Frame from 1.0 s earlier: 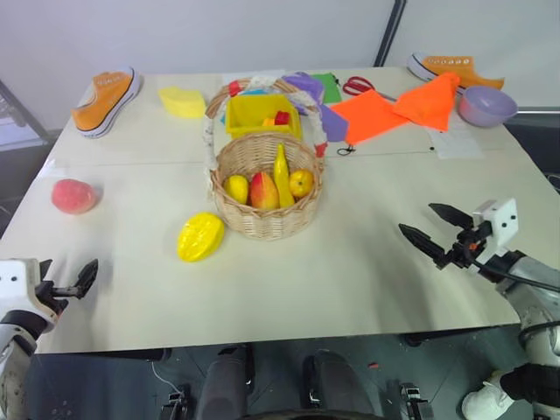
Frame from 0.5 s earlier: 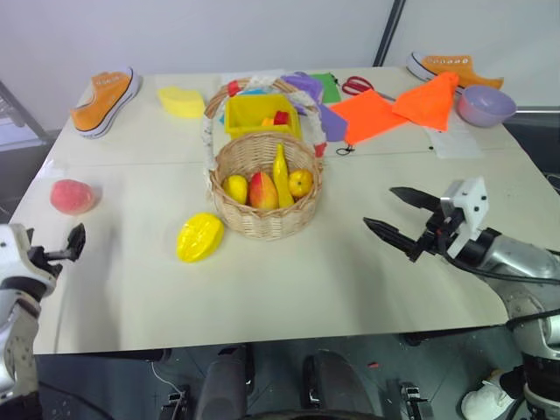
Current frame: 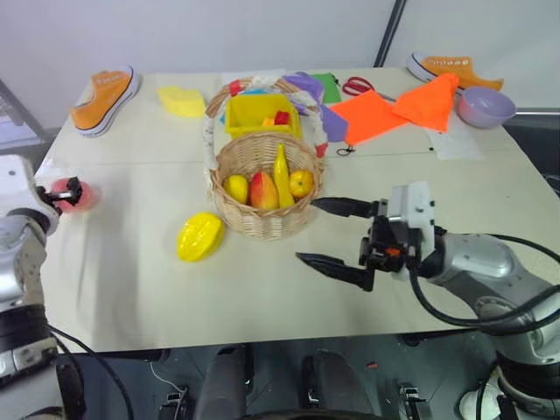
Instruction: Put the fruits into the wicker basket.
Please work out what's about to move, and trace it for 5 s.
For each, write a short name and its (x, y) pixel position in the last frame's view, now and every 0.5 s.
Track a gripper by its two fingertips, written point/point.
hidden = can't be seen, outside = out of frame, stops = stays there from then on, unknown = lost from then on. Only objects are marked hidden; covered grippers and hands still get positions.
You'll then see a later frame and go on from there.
pink peach: (73, 196) (72, 195) (122, 193) (210, 192) (244, 188) (248, 190) (252, 189) (257, 190) (248, 190) (248, 189) (255, 165)
yellow starfruit: (200, 236) (200, 236) (200, 236) (200, 236) (200, 236) (194, 225) (185, 210) (202, 176) (270, 182) (291, 186) (293, 175)
wicker fruit basket: (267, 177) (267, 177) (267, 177) (267, 177) (267, 177) (270, 176) (273, 176) (277, 176) (270, 176) (270, 176) (281, 160)
left gripper: (31, 178)/(76, 177) (52, 184)/(88, 184) (112, 182)/(139, 194) (198, 170)/(221, 199) (210, 158)/(236, 186) (181, 178)/(203, 200) (177, 178)/(194, 195) (194, 153)/(209, 169) (242, 128)/(270, 150) (216, 174)/(240, 201) (219, 171)/(244, 204)
right gripper: (310, 202)/(295, 254) (302, 211)/(287, 264) (308, 205)/(292, 257) (317, 189)/(299, 238) (318, 184)/(299, 230) (319, 182)/(299, 230) (316, 183)/(296, 230) (311, 181)/(292, 230) (317, 178)/(294, 221) (344, 132)/(311, 155) (338, 136)/(330, 139)

